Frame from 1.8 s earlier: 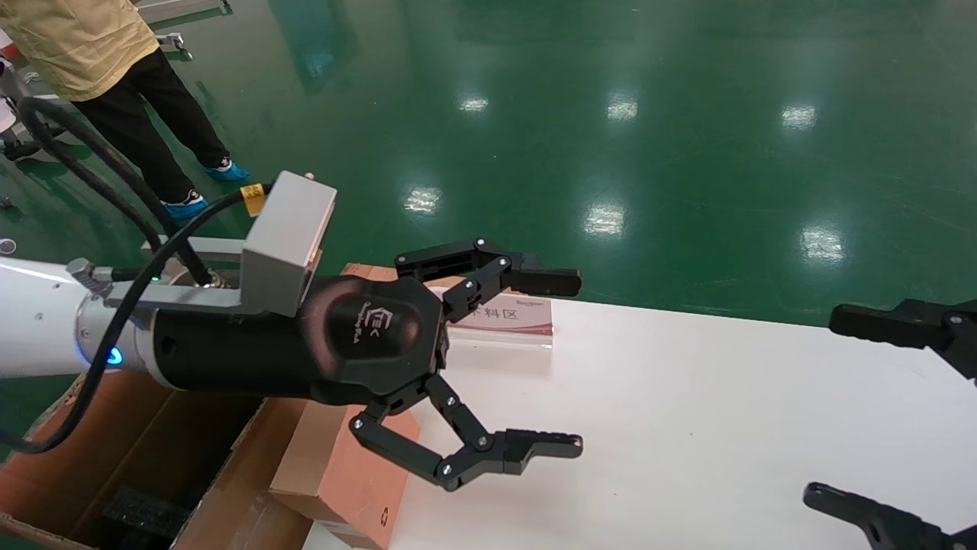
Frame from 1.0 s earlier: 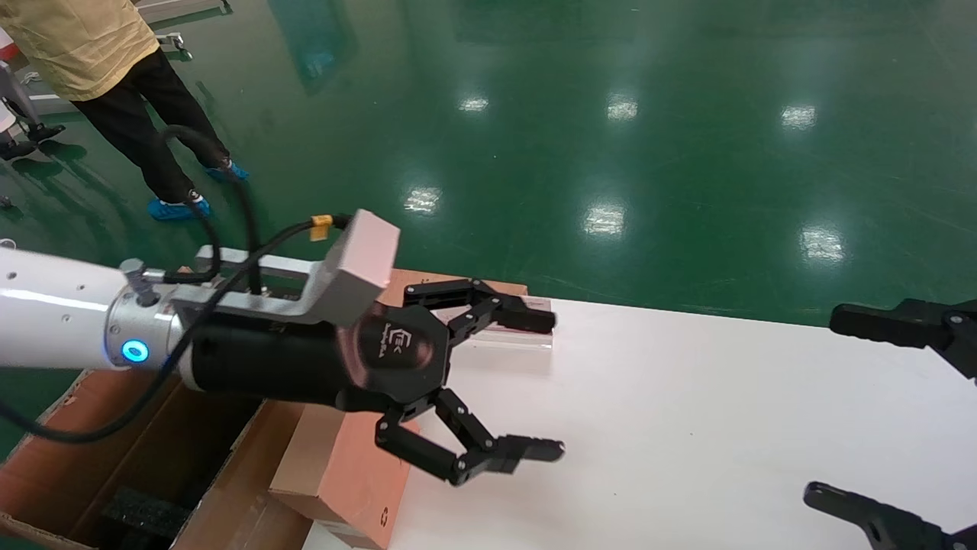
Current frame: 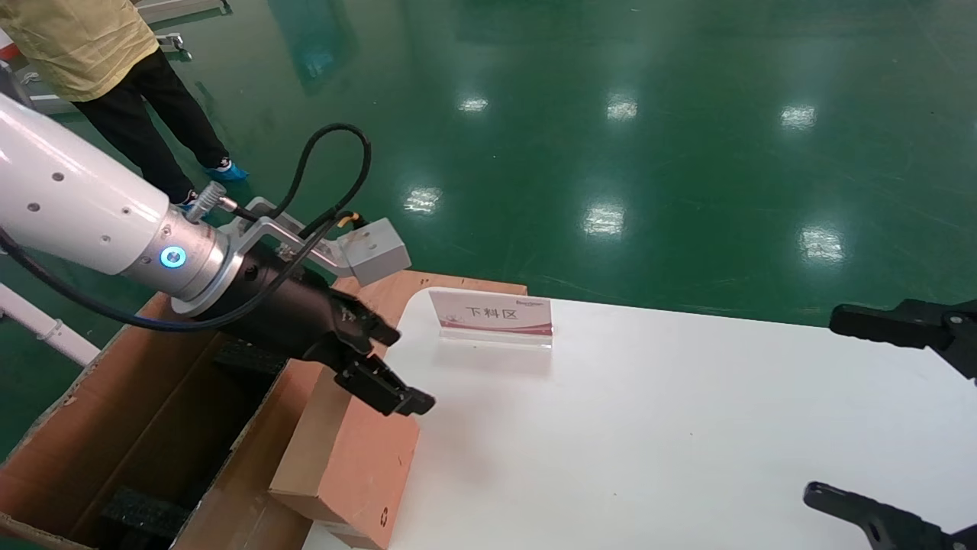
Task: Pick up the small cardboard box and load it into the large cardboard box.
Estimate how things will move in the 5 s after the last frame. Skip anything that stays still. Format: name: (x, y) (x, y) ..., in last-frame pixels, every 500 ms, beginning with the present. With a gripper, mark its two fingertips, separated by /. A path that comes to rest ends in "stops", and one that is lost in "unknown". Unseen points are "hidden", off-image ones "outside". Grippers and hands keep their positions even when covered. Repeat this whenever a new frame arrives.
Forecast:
small cardboard box: (347, 448) (347, 448) (347, 448) (346, 449) (345, 450) (345, 451) (344, 451) (339, 449) (335, 411) (281, 136) (107, 283)
robot's left gripper: (434, 409)/(415, 350) (393, 408)/(364, 357) (357, 429)/(324, 378) (341, 454)/(304, 404) (344, 463)/(308, 413) (344, 472)/(308, 422) (344, 471)/(309, 423) (340, 466)/(315, 431) (333, 411)/(320, 395) (266, 204)/(250, 190) (103, 274)/(86, 260)
robot's right gripper: (815, 501)/(832, 316) (815, 501)/(832, 317) (815, 501)/(832, 317) (815, 501)/(832, 317) (815, 501)/(832, 317) (815, 501)/(832, 316) (809, 492)/(826, 320) (791, 457)/(805, 338) (780, 413)/(786, 369) (780, 395)/(782, 385) (780, 394)/(781, 385)

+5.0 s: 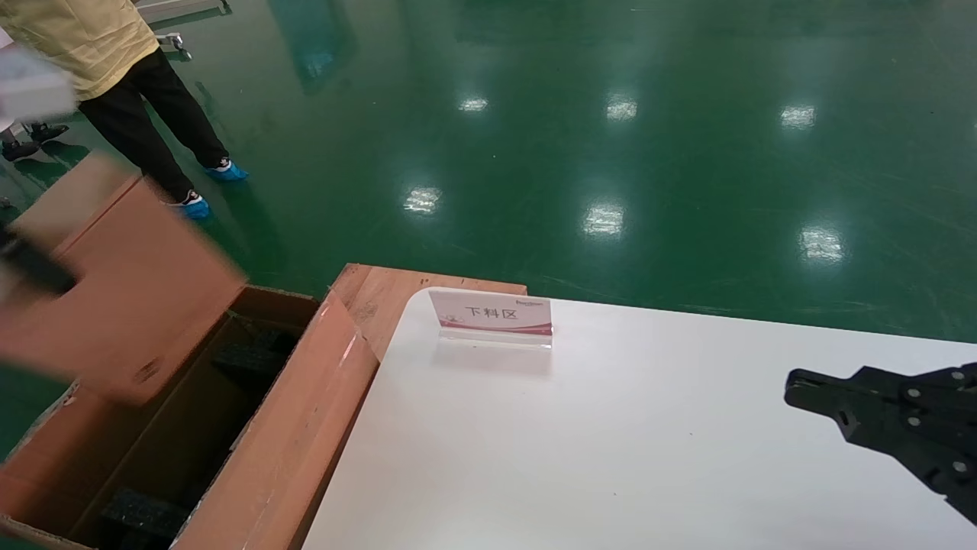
small cardboard box: (107, 283) (79, 362) (92, 390) (104, 419) (99, 409) (95, 400) (103, 385) (110, 396) (122, 411) (134, 423) (158, 437)
robot's left gripper: (103, 274)/(86, 260) (53, 365)/(35, 353) (96, 403)/(79, 394) (94, 417)/(77, 409) (83, 414)/(66, 405) (92, 395)/(75, 386) (100, 382)/(85, 374) (100, 389)/(86, 381) (103, 401)/(92, 395) (115, 412)/(105, 407) (115, 419)/(103, 413)
robot's right gripper: (780, 394)/(781, 385) (780, 396)/(782, 384) (781, 419)/(788, 364) (794, 463)/(808, 335) (811, 494)/(828, 319) stops

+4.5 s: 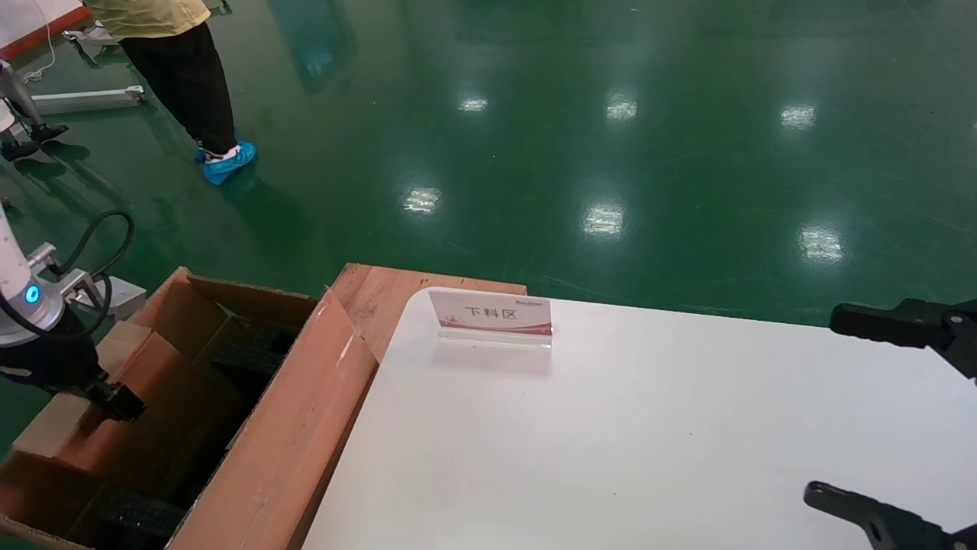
small cardboard box: (134, 423) (158, 437) (182, 450) (201, 461) stops
robot's left gripper: (115, 412)/(105, 407) (115, 419)/(103, 413) (119, 421)/(95, 409) (159, 378)/(120, 353) (251, 284)/(213, 245) (343, 309)/(315, 264) (462, 374)/(445, 317) (555, 430)/(547, 349) (591, 453)/(592, 334) (572, 448)/(576, 309) (572, 449)/(576, 309)

